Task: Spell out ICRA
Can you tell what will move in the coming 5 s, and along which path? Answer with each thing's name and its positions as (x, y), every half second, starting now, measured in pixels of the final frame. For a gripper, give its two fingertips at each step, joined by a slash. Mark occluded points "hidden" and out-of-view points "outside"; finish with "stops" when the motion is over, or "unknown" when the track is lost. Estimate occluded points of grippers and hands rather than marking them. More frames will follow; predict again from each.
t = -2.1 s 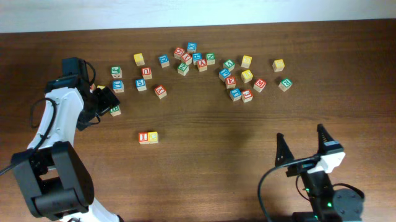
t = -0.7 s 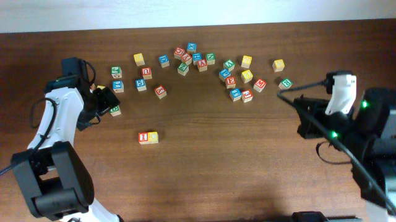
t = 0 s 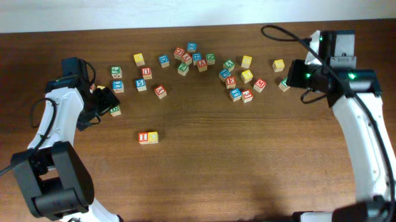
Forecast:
green letter R wooden block: (285, 84) (285, 84) (285, 85) (285, 85) (285, 86) (286, 87) (289, 90) hidden hidden (292, 79) (265, 105)
robot's right gripper: (293, 71)/(294, 71) (282, 76)/(307, 85) (284, 77)/(303, 86) (286, 80)/(300, 87) (282, 78)/(300, 86) (283, 84)/(294, 89) (285, 93)/(293, 96) (282, 88)/(299, 94) (285, 93)/(291, 93) (289, 82)/(293, 82) (263, 106)/(267, 106)

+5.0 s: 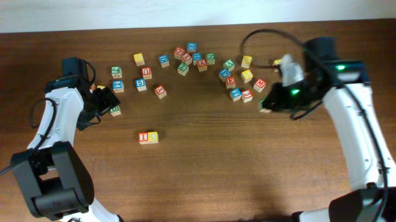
green letter R wooden block: (265, 105) (205, 129) hidden hidden hidden (184, 132) stops
robot's right gripper: (263, 106)/(267, 106) (203, 132)/(207, 131) (180, 137)/(183, 136) (177, 136)/(187, 134) (175, 122)/(201, 119) (202, 126)/(206, 126) (195, 134)/(200, 133) (194, 134)/(199, 133) (190, 134)/(196, 134) (191, 135)/(195, 135) (192, 132)/(192, 132)

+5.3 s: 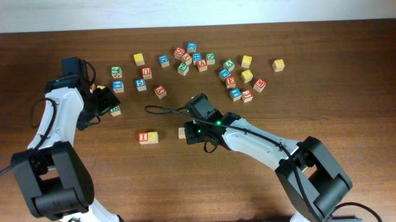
green letter R wooden block: (184, 133) (184, 133) (184, 133) (184, 133) (184, 133) (184, 133) (187, 132) (193, 132) (188, 133) stops
robot's right gripper: (190, 133)/(190, 133) (190, 132)/(190, 132) (188, 131)/(189, 131) (188, 131)/(189, 131) (187, 132)/(187, 132) (187, 132)/(187, 132) (190, 132)/(190, 132) (203, 133)/(203, 133) (191, 140)/(193, 140) (195, 144)/(199, 144) (208, 119)/(233, 125)

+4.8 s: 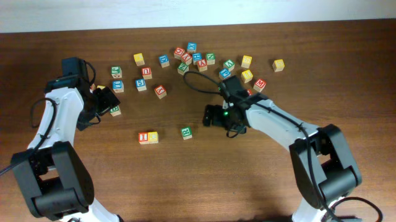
robot's right gripper: (204, 122)/(229, 127) (208, 119)/(233, 125) (208, 119)/(233, 125) (208, 119)/(233, 125) (208, 119)/(233, 125) (208, 119)/(233, 125) (220, 123)/(226, 124) (209, 126)/(209, 126) (202, 128)/(202, 128) stops

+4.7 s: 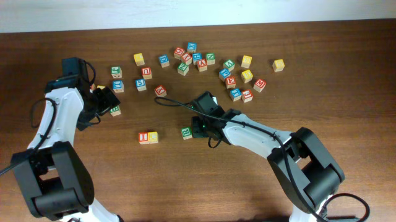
robot's right gripper: (199, 127)/(200, 127) (199, 128)/(200, 127) (199, 128)/(200, 127) (198, 128)/(200, 127) (198, 128)/(200, 127) (198, 125)/(200, 125) (192, 114)/(194, 114) (193, 127)/(194, 127) (192, 133)/(192, 133) (190, 142)/(190, 142) (182, 146)/(182, 146)

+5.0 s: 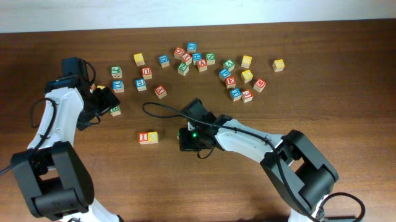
robot's right gripper: (182, 146)/(182, 146) (201, 131)/(201, 132) (200, 114)/(200, 114) (195, 117)/(195, 118) (191, 121)/(192, 121) (188, 126)/(189, 126) (188, 129)/(189, 129) stops

